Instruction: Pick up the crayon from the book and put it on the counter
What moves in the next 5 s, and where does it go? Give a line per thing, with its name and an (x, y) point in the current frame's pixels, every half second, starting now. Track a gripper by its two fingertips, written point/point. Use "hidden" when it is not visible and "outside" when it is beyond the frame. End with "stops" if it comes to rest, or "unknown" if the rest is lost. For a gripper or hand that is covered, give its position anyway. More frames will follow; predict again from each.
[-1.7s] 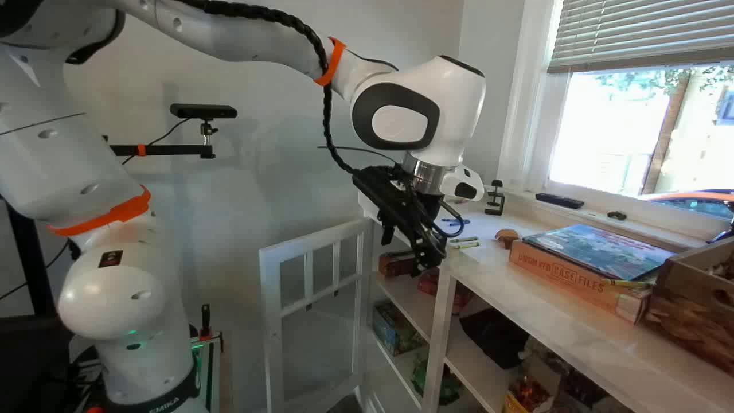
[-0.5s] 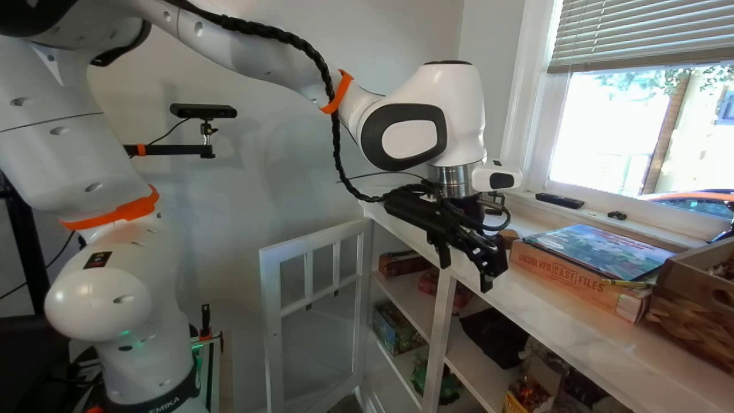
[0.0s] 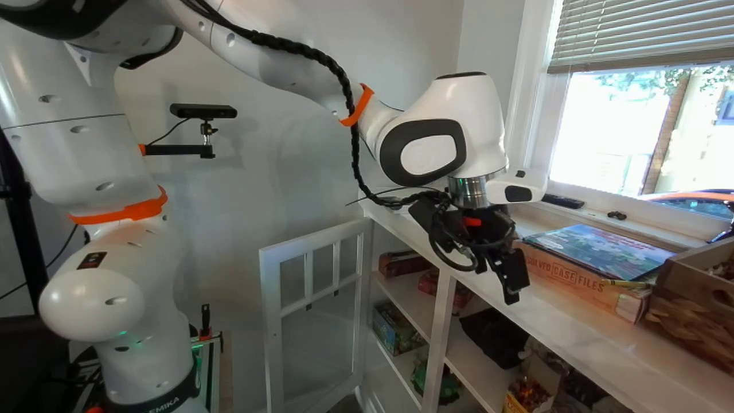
gripper: (511, 302)/(481, 275) (544, 298)/(516, 269) (578, 298)/(545, 269) (611, 302)/(569, 274) (631, 313)/(583, 280) (648, 315)/(596, 280) (632, 302)/(584, 271) (628, 304)/(591, 282) (613, 295)/(604, 290) (610, 291)/(604, 288) (581, 264)/(576, 262)

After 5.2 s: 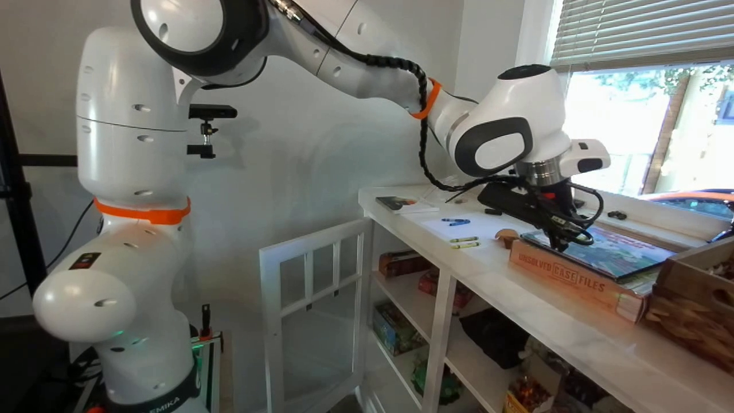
gripper: (563, 252)/(559, 250) (515, 229)/(511, 228) (482, 221)/(479, 220) (460, 230)/(456, 228) (455, 239)/(452, 237) (455, 245)/(452, 243) (455, 246)/(452, 244) (461, 248)/(452, 242) (471, 250)/(447, 234) (476, 239)/(450, 223) (474, 228)/(444, 214)

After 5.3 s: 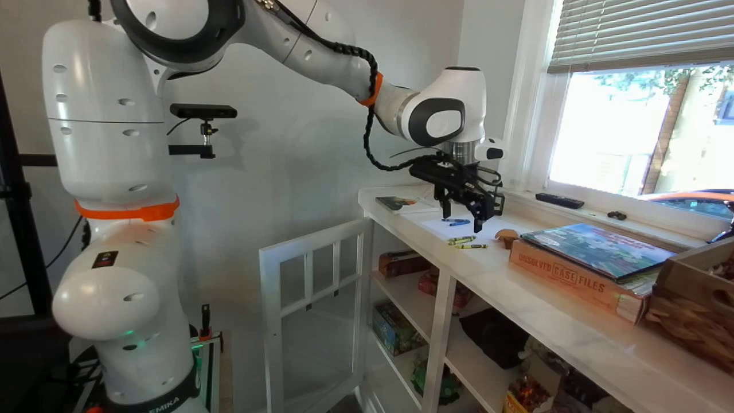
yellow crayon: (461, 242) (461, 242) (461, 242) (461, 242) (461, 242) (461, 242) (461, 242) (461, 239) (462, 236) (467, 228) (467, 229)
light green crayon: (462, 239) (462, 239) (462, 239) (462, 239) (462, 239) (462, 239) (463, 238) (466, 236) (466, 235) (471, 226) (471, 227)
gripper: (477, 232)/(448, 219) (476, 240)/(452, 226) (479, 246)/(457, 230) (481, 246)/(459, 232) (479, 246)/(458, 232) (478, 248)/(457, 234) (475, 246)/(462, 237) (472, 244)/(467, 241) (473, 243)/(468, 239) (480, 232)/(475, 229) (479, 235)/(474, 232)

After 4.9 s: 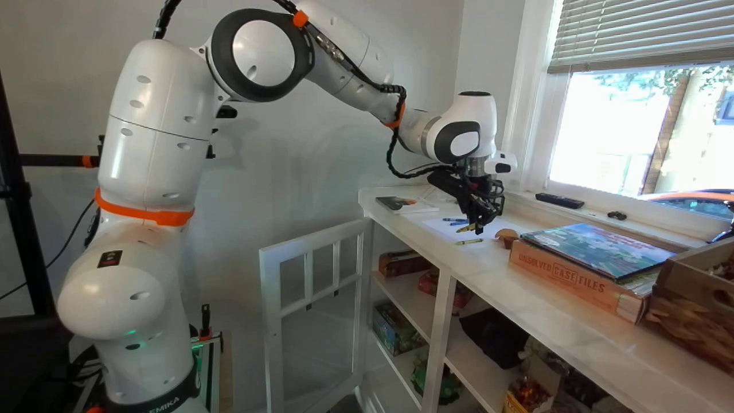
yellow crayon: (467, 228) (466, 233) (466, 237) (464, 241) (466, 236) (468, 232) (468, 227) (471, 208) (476, 193) hidden hidden
light green crayon: (471, 226) (471, 231) (470, 236) (467, 240) (468, 234) (470, 229) (470, 225) (474, 206) (478, 192) hidden hidden
olive green crayon: (469, 242) (469, 242) (469, 242) (468, 243) (467, 242) (467, 242) (467, 237) (470, 219) (475, 204) hidden hidden
gripper: (479, 234)/(474, 231) (478, 241)/(473, 238) (478, 244)/(472, 241) (481, 246)/(469, 238) (478, 244)/(474, 242) (478, 244)/(474, 242) (477, 240)/(473, 238) (482, 219)/(479, 218) (488, 197)/(485, 195) (483, 193)/(479, 192) (475, 200)/(472, 199)

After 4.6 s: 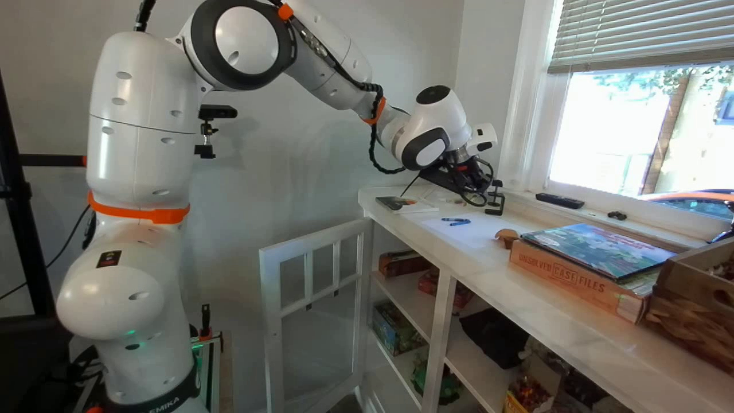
yellow crayon: hidden hidden hidden (474, 218) (469, 218) (465, 217) (464, 219) (469, 223) (473, 229) (473, 238) (475, 239)
light green crayon: hidden hidden hidden hidden (470, 215) (466, 215) (466, 217) (471, 221) (473, 227) (471, 236) (469, 236)
olive green crayon: hidden hidden hidden (473, 225) (469, 227) (464, 228) (463, 231) (467, 234) (472, 236) (478, 239) (486, 241)
gripper: (481, 194)/(477, 193) (475, 202)/(471, 200) (478, 204)/(474, 202) (484, 213)/(480, 211) (481, 225)/(477, 224) (471, 225)/(467, 223) (471, 232)/(467, 230) (477, 235)/(473, 234) (481, 235)/(477, 234) (488, 236)/(474, 231) (500, 232)/(472, 223)

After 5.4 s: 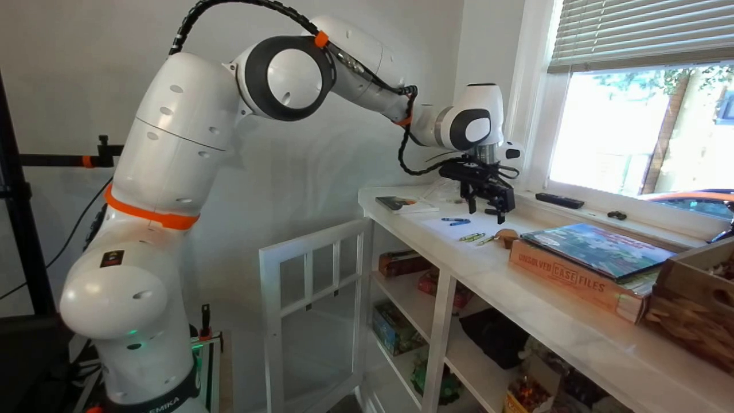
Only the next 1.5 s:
gripper: (501, 223)/(474, 214) (492, 207)/(466, 199) (486, 197)/(459, 189) (482, 196)/(455, 188)

